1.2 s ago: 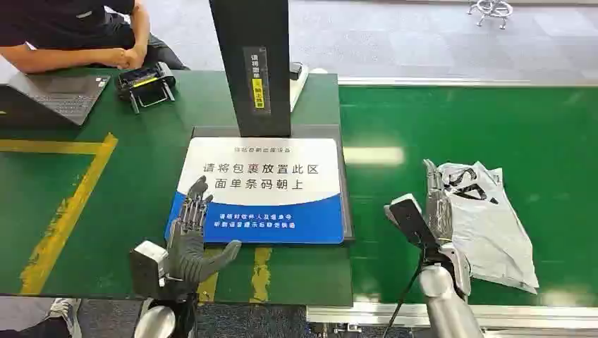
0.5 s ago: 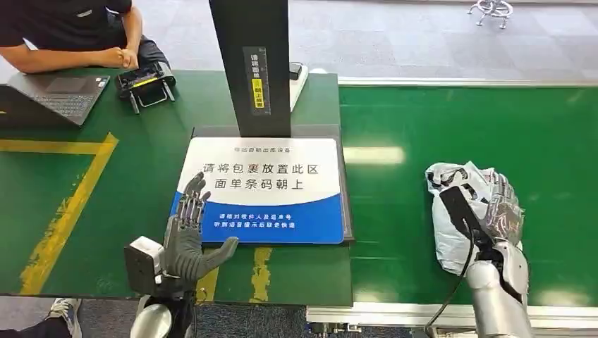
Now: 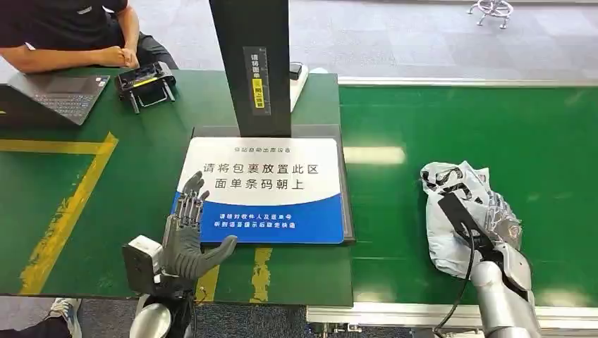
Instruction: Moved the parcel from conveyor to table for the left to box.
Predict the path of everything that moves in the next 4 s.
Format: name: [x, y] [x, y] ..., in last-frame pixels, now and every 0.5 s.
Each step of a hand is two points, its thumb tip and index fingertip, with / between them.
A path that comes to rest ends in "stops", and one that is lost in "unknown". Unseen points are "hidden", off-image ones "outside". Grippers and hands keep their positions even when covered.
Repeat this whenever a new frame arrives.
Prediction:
white plastic parcel with black lettering: [465, 220] [459, 219] [453, 215] [450, 204] [447, 193] [416, 186] [355, 184] [330, 176] [307, 172]
left robot hand: [234, 239]/[206, 193] [235, 238]/[208, 193] [236, 238]/[209, 193] [236, 240]/[210, 194] [237, 242]/[211, 196] [241, 244]/[216, 196] [251, 248]/[228, 196] [257, 251]/[235, 198] [262, 252]/[241, 198]
right robot hand: [459, 210]/[493, 195] [452, 217]/[477, 206] [446, 221]/[465, 212] [446, 211]/[467, 200] [446, 200]/[469, 189] [420, 194]/[440, 179] [360, 190]/[374, 172] [332, 183]/[344, 165] [313, 180]/[323, 161]
human hand on the right: [124, 53]/[128, 65] [124, 52]/[129, 65] [122, 48]/[128, 60] [118, 31]/[121, 41] [114, 15]/[114, 21] [111, 5]/[109, 9] outside outside outside

